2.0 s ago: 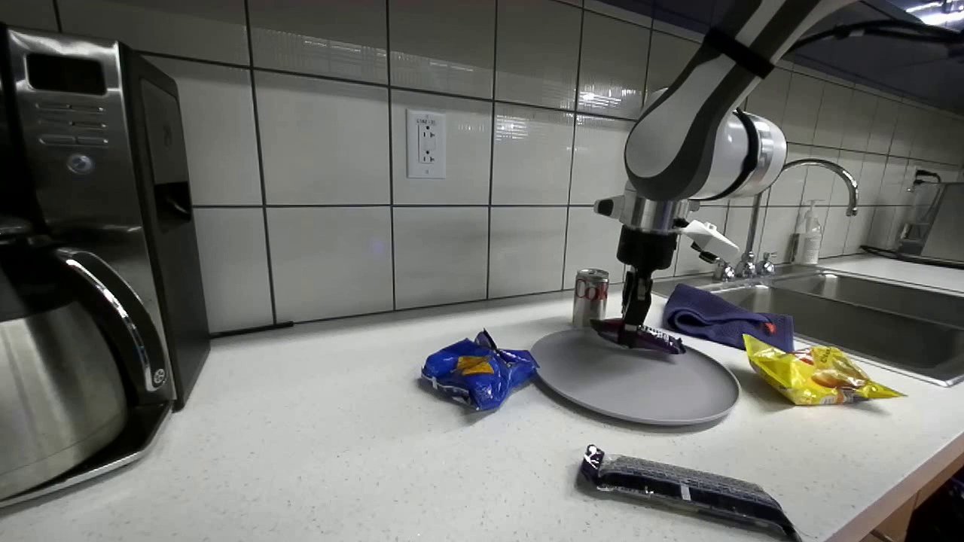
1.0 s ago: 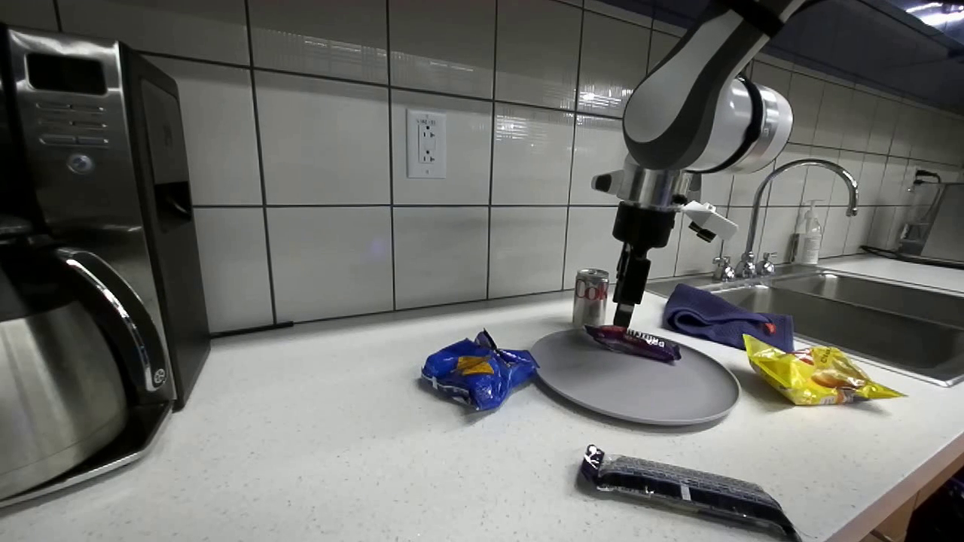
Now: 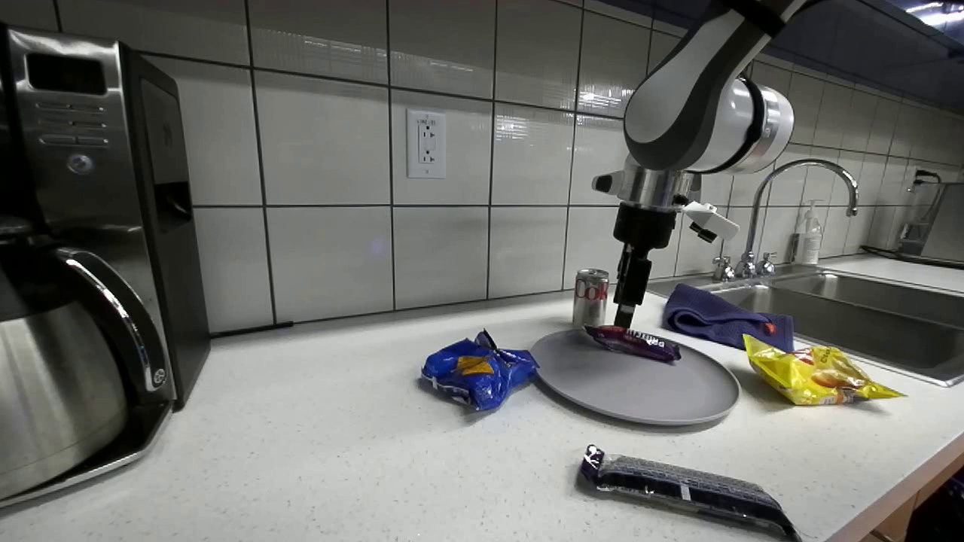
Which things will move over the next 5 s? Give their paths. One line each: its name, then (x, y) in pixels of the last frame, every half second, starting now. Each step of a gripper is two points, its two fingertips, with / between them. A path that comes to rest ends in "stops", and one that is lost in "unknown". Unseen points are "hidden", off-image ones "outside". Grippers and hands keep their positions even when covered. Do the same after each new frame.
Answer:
gripper: (618, 304)/(623, 327) (609, 309)/(612, 332) (605, 309)/(605, 333) (616, 315)/(616, 342) (612, 328)/(614, 359) (608, 335)/(610, 370) (627, 345)/(627, 387) (627, 360)/(622, 400) (631, 380)/(629, 425) (634, 395)/(638, 445) (636, 392)/(640, 443)

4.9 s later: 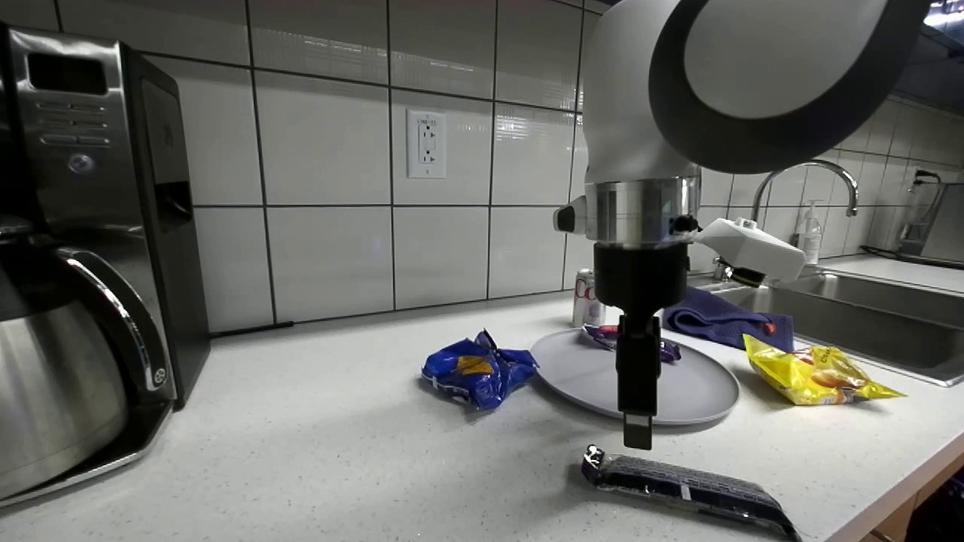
long black snack bar: (687, 491) (687, 491) (687, 491) (687, 491) (687, 491) (687, 491) (687, 489) (687, 482) (687, 458) (677, 396) (664, 378)
gripper: (635, 392)/(640, 443) (634, 394)/(638, 445) (636, 408)/(648, 470) (652, 423)/(668, 490) (662, 434)/(679, 502) (668, 443)/(682, 511) (665, 460)/(673, 503) (667, 472)/(671, 495) (667, 449)/(672, 470) (660, 392)/(664, 409) (656, 354)/(657, 367)

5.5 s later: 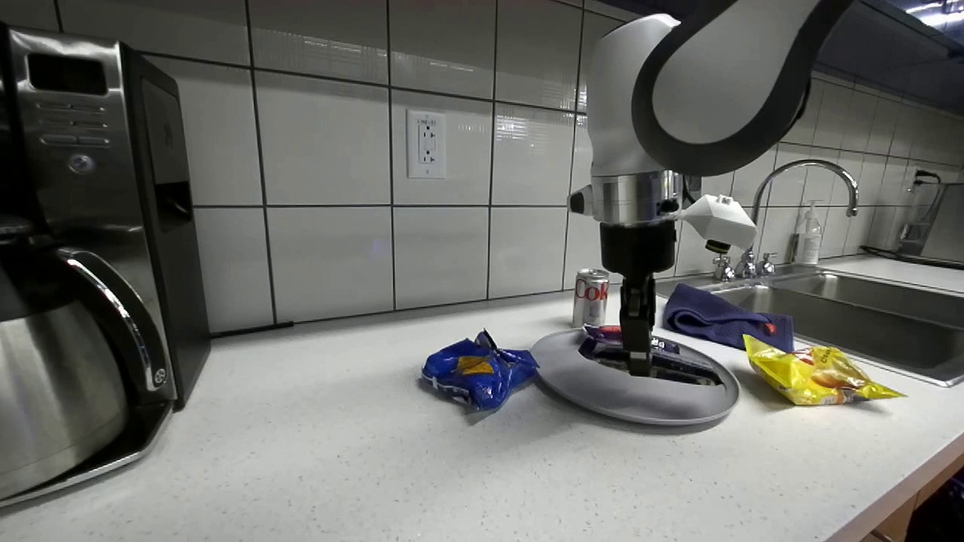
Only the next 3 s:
long black snack bar: (649, 363) (642, 370) (635, 376) (628, 382) stops
gripper: (640, 361)/(640, 373) (622, 362)/(621, 374) (618, 370)/(616, 390) (619, 339)/(615, 375) (656, 312)/(647, 349) (719, 297)/(708, 336) (766, 271)/(746, 307)

